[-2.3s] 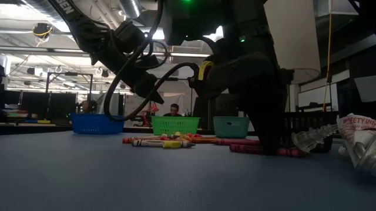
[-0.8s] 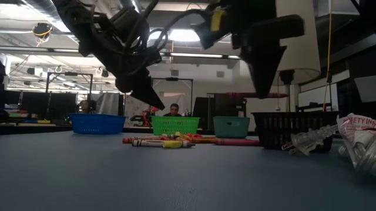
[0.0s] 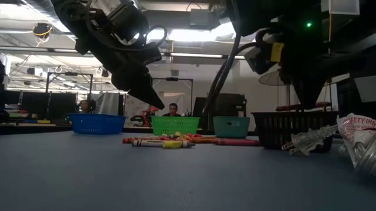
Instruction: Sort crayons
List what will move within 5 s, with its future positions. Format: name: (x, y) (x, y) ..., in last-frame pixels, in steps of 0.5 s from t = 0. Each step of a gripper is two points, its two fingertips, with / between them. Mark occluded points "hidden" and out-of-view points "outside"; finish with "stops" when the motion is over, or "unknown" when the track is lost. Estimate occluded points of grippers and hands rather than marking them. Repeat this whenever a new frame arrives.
yellow crayon: (154, 138) (154, 138) (154, 138) (154, 138) (154, 138) (154, 138) (154, 138) (154, 138) (153, 137) (148, 123) (140, 106)
robot's left gripper: (163, 107)/(162, 107) (155, 113)/(155, 113) (151, 115)/(149, 115) (139, 126)/(138, 125) (147, 121)/(147, 121) (150, 119)/(149, 119) (151, 134)/(151, 134) (148, 140)/(148, 141) (148, 140)/(148, 140) (144, 126)/(143, 126) (126, 98)/(126, 98)
robot's right gripper: (308, 109)/(307, 108) (301, 110)/(300, 110) (302, 111)/(299, 109) (304, 113)/(294, 106) (301, 115)/(291, 107) (302, 114)/(291, 107) (302, 114)/(291, 107) (297, 106)/(286, 99) (255, 90)/(249, 84) (208, 91)/(205, 89) (169, 77)/(172, 78)

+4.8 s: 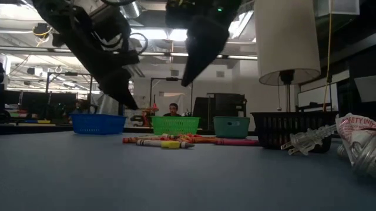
yellow crayon: (143, 109) (136, 100) (139, 95) (149, 95) hidden hidden hidden hidden hidden hidden hidden
pale peach crayon: (149, 139) (149, 139) (149, 139) (149, 139) (149, 139) (149, 139) (149, 139) (149, 139) (149, 139) (148, 139) (156, 132)
robot's left gripper: (136, 108)/(136, 108) (120, 97)/(120, 97) (140, 90)/(140, 90) (142, 97)/(142, 97) (106, 107)/(106, 107) (102, 107)/(105, 109) stops
robot's right gripper: (183, 84)/(184, 84) (158, 70)/(161, 71) (158, 69)/(161, 70) (158, 70)/(162, 71) (158, 70)/(162, 71) (154, 83)/(158, 83) (147, 115)/(151, 113) (148, 127)/(151, 123) (145, 136)/(148, 131) (145, 140)/(148, 135) (147, 138)/(147, 138)

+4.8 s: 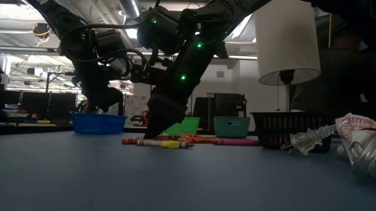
pale peach crayon: (148, 139) (167, 122) (186, 105) (201, 92) hidden hidden hidden hidden hidden hidden hidden
robot's left gripper: (104, 108)/(107, 111) (104, 108)/(107, 111) (105, 108)/(108, 110) (105, 108)/(108, 110) (105, 108)/(108, 110) (112, 110)/(115, 111) (125, 109)/(127, 110) (136, 107)/(136, 107) (141, 102)/(141, 101) (147, 125)/(147, 126) (147, 138)/(146, 139)
robot's right gripper: (146, 139)/(147, 138) (150, 135)/(151, 134) (176, 86)/(176, 86) (206, 94)/(207, 93) (218, 107)/(219, 106) (220, 111)/(222, 110) (220, 111)/(221, 110) (218, 112)/(223, 110) (216, 113)/(225, 109) stops

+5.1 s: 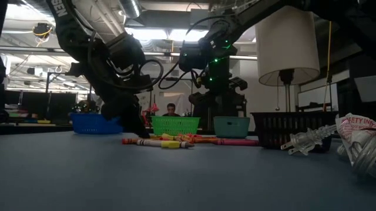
yellow crayon: (156, 138) (156, 138) (153, 135) (144, 106) (136, 82) hidden hidden hidden hidden hidden hidden
robot's left gripper: (146, 139)/(146, 139) (146, 139)/(146, 139) (145, 135)/(145, 135) (146, 110)/(146, 110) (128, 80)/(128, 80) (100, 95)/(100, 95) (101, 99)/(103, 100) stops
robot's right gripper: (215, 116)/(224, 112) (210, 111)/(219, 107) (204, 102)/(212, 96) (216, 104)/(217, 99) (207, 103)/(208, 98) (198, 102)/(200, 97) (200, 107)/(199, 103) (208, 119)/(207, 117) (211, 138)/(209, 134) (215, 143)/(212, 140) (217, 144)/(214, 142)

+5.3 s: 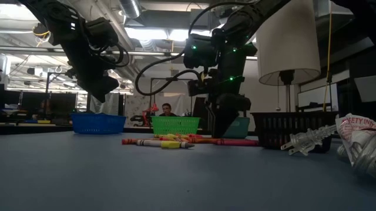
orange crayon: (200, 139) (192, 127) (180, 107) hidden hidden hidden hidden hidden hidden hidden hidden
robot's left gripper: (102, 100)/(104, 101) (102, 100)/(104, 101) (103, 100)/(105, 102) (108, 104)/(110, 105) (130, 96)/(130, 95) (119, 86)/(117, 83) (125, 89)/(121, 85) (129, 135)/(125, 136) (130, 137)/(125, 138) (131, 145)/(126, 147) (129, 146)/(127, 147)
robot's right gripper: (215, 143)/(214, 143) (209, 130)/(209, 130) (188, 101)/(188, 101) (187, 105)/(188, 104) (187, 106)/(188, 104) (186, 106)/(189, 104) stops

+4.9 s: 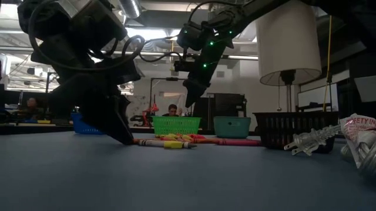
red-orange crayon: (150, 142) (151, 141) (152, 128) (168, 94) (173, 83) (170, 87) hidden hidden hidden hidden hidden
robot's left gripper: (129, 146)/(127, 147) (129, 142)/(129, 142) (132, 127)/(132, 127) (153, 96)/(153, 96) (160, 86)/(160, 86) (162, 95)/(162, 95) (162, 107)/(163, 108) stops
robot's right gripper: (187, 105)/(189, 103) (187, 81)/(188, 80) (214, 64)/(213, 64) (217, 54)/(215, 56) (196, 42)/(196, 46) (186, 37)/(186, 42) (169, 80)/(170, 82) (168, 124)/(170, 123) (170, 139)/(173, 136) (173, 139)/(176, 135) (177, 143)/(179, 140)

